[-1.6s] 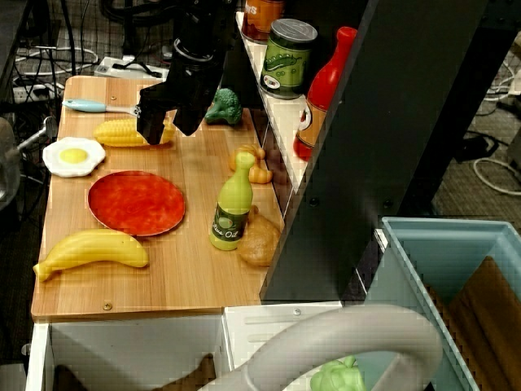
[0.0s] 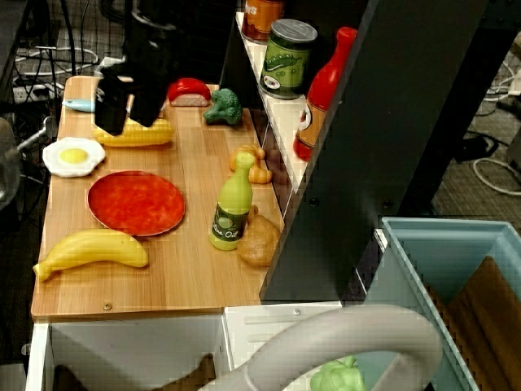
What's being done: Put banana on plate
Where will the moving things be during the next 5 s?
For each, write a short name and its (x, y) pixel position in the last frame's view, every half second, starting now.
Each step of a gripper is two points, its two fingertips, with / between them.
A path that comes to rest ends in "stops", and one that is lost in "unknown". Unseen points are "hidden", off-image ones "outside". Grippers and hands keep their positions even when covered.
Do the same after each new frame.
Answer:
yellow banana: (92, 250) (92, 250) (92, 250) (92, 250) (92, 250) (92, 250) (92, 250) (92, 229) (95, 191) (99, 145) (102, 157)
black robot gripper: (114, 134)/(146, 125) (75, 159)/(98, 140) (65, 178)/(87, 154) (50, 203)/(80, 174) (46, 226)/(78, 191) (67, 235)/(86, 199) (67, 257)/(78, 222) (65, 242)/(73, 212) (64, 206)/(70, 182) (67, 158)/(73, 135) (72, 170)/(77, 147)

